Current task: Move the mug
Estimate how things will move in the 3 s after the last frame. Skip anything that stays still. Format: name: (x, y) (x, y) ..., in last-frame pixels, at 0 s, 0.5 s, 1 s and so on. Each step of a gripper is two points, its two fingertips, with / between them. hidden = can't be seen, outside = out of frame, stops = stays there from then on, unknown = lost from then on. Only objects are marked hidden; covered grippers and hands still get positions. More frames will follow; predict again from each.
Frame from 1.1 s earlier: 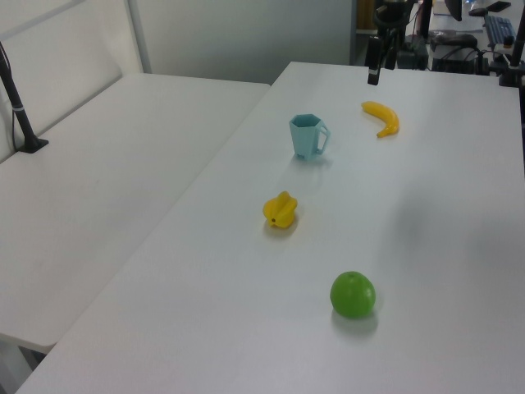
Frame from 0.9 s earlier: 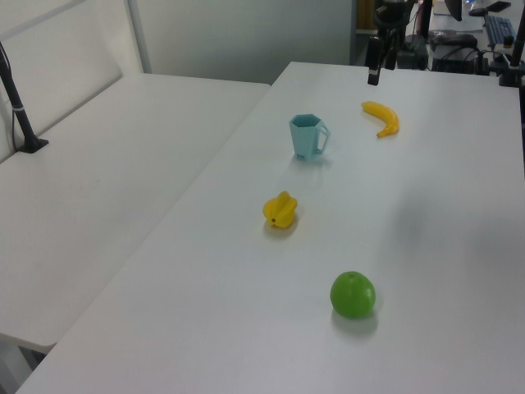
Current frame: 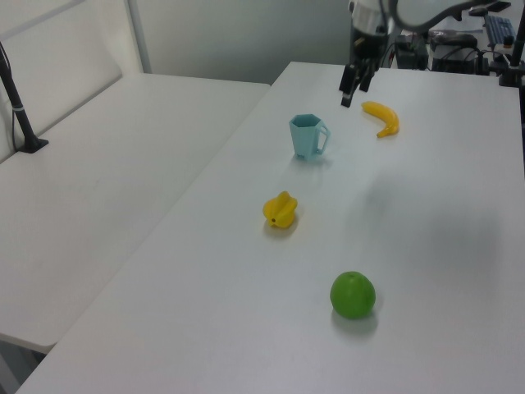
light blue hexagonal mug: (308, 136) (308, 136) (308, 136) (306, 131) (339, 136) (364, 158) (372, 172)
gripper: (364, 91)/(347, 105) (338, 124)/(322, 139) (325, 140)/(316, 149) (321, 141)/(317, 145) (360, 132)/(357, 136) (393, 168)/(391, 173) (398, 166)/(393, 181)

